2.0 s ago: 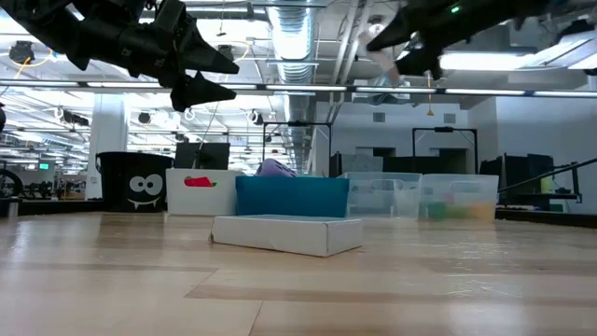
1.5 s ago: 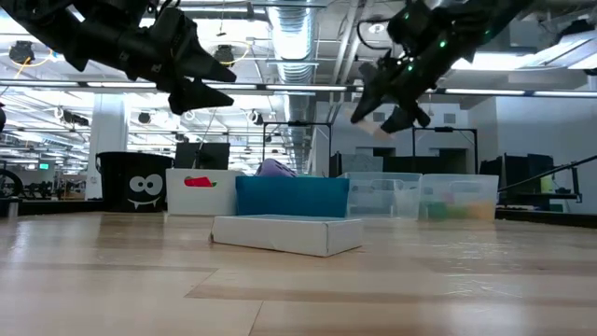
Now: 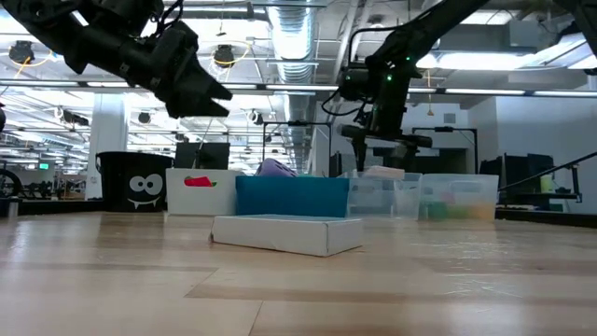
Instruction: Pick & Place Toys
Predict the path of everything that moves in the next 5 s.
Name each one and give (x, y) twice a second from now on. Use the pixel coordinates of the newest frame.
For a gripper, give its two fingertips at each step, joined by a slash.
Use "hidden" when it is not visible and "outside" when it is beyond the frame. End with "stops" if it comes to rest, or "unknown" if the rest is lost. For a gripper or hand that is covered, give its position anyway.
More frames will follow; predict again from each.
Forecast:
small pale pink box: (383, 175) (381, 175) (380, 179) (384, 199) (381, 210) stops
robot's left gripper: (228, 115)/(232, 100) (236, 95)/(240, 77) (239, 84)/(242, 67) (237, 91)/(241, 74) (237, 91)/(241, 74) (237, 90)/(241, 74) (239, 83)/(243, 66) (240, 79)/(243, 62) (241, 75)/(244, 57) (241, 77)/(244, 55) (234, 100)/(238, 79)
robot's right gripper: (359, 176)/(390, 180) (358, 175)/(389, 181) (356, 181)/(388, 186) (355, 208)/(388, 211) (350, 207)/(384, 211) (349, 197)/(384, 202) (352, 135)/(386, 146) (336, 77)/(369, 93) outside/(370, 19) (323, 42)/(359, 39) (215, 76)/(258, 80)

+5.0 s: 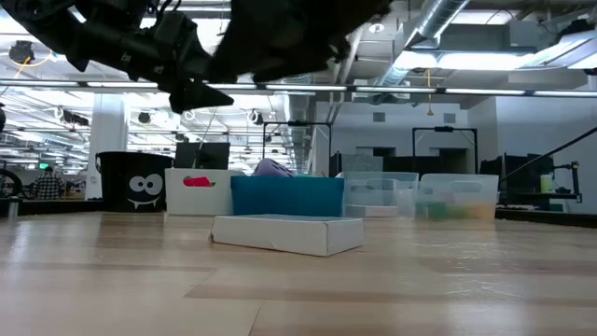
robot's left gripper: (234, 100)/(238, 79) (232, 105)/(236, 87) (237, 92)/(240, 72) (235, 99)/(238, 80) (236, 96)/(232, 73) (234, 97)/(208, 72) (231, 148)/(188, 141) (248, 185)/(201, 194) (265, 188)/(213, 201) (269, 210)/(214, 226) (278, 224)/(221, 241)
robot's right gripper: (215, 76)/(258, 80) (277, 110)/(308, 104) (384, 106)/(393, 132) (366, 134)/(358, 168) (326, 154)/(328, 174) (320, 169)/(331, 185) (324, 190)/(339, 208) (333, 214)/(351, 230) stops

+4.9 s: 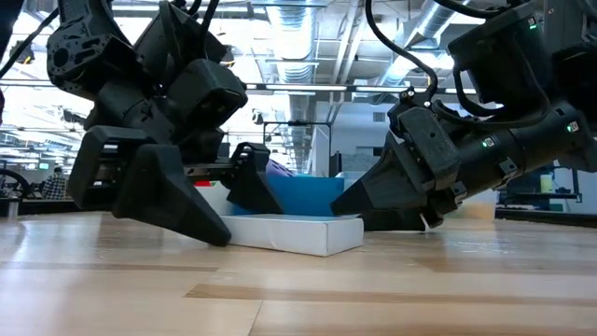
flat white cardboard box: (287, 234) (286, 232) (278, 171) (270, 110) (265, 63) (265, 71) (265, 75) (267, 74) (265, 72) (266, 70) (268, 68)
robot's left gripper: (280, 223)/(223, 241) (270, 228)/(228, 240) (275, 201)/(237, 207) (242, 93)/(207, 70) (251, 84)/(231, 67) (253, 86)/(235, 71) (252, 90)/(235, 76) (252, 89)/(235, 74) (251, 88)/(232, 71) (252, 86)/(234, 69) (256, 80)/(238, 62)
robot's right gripper: (332, 213)/(351, 230) (332, 213)/(351, 230) (331, 209)/(350, 229) (340, 86)/(348, 115) (333, 74)/(342, 99) (318, 39)/(323, 77) (301, 56)/(317, 85) (301, 59)/(320, 86) (298, 48)/(313, 81) (296, 45)/(310, 80) (294, 44)/(308, 80)

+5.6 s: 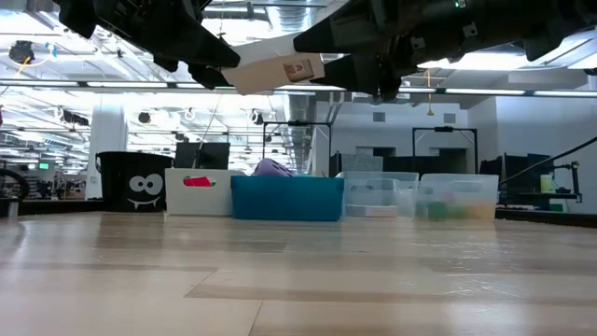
flat white cardboard box: (271, 64) (270, 65) (270, 65) (271, 67) (275, 76) (286, 97) (319, 111) (363, 113) (368, 145) (366, 186) (367, 201)
robot's left gripper: (256, 81)/(239, 63) (257, 82)/(240, 64) (258, 83)/(236, 59) (228, 29)/(213, 2) (202, 60)/(211, 47) (211, 85)/(219, 83) (212, 83)/(221, 79) (213, 81)/(222, 76) (218, 73)/(227, 69) stops
robot's right gripper: (295, 48)/(307, 77) (296, 49)/(307, 77) (296, 50)/(307, 77) (295, 51)/(307, 77) (291, 63)/(307, 85) (290, 84)/(309, 101) (318, 103)/(343, 111) (355, 108)/(384, 110) (351, 136)/(378, 141) (349, 148)/(378, 151) (335, 143)/(369, 148)

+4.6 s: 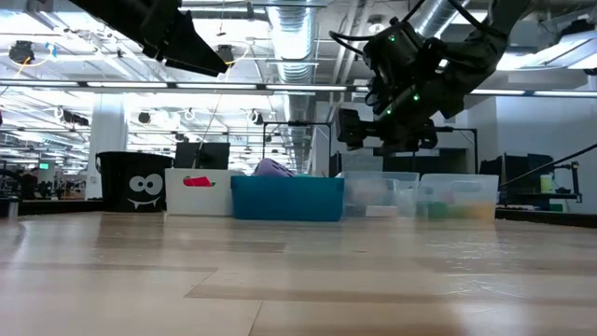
robot's left gripper: (219, 72)/(227, 68) (219, 72)/(227, 68) (194, 53)/(191, 34) (134, 17)/outside (126, 7)/outside (119, 30)/outside (118, 33)/outside (119, 45)/outside (119, 49)/outside (121, 52)/outside (121, 52)/outside
robot's right gripper: (348, 149)/(378, 152) (321, 141)/(353, 146) (368, 80)/(367, 103) (444, 54)/(428, 82) (466, 49)/(435, 84) (465, 50)/(432, 83) (457, 77)/(435, 114) outside/(463, 43) (545, 3)/(489, 49) (538, 15)/(485, 58) (538, 15)/(485, 58)

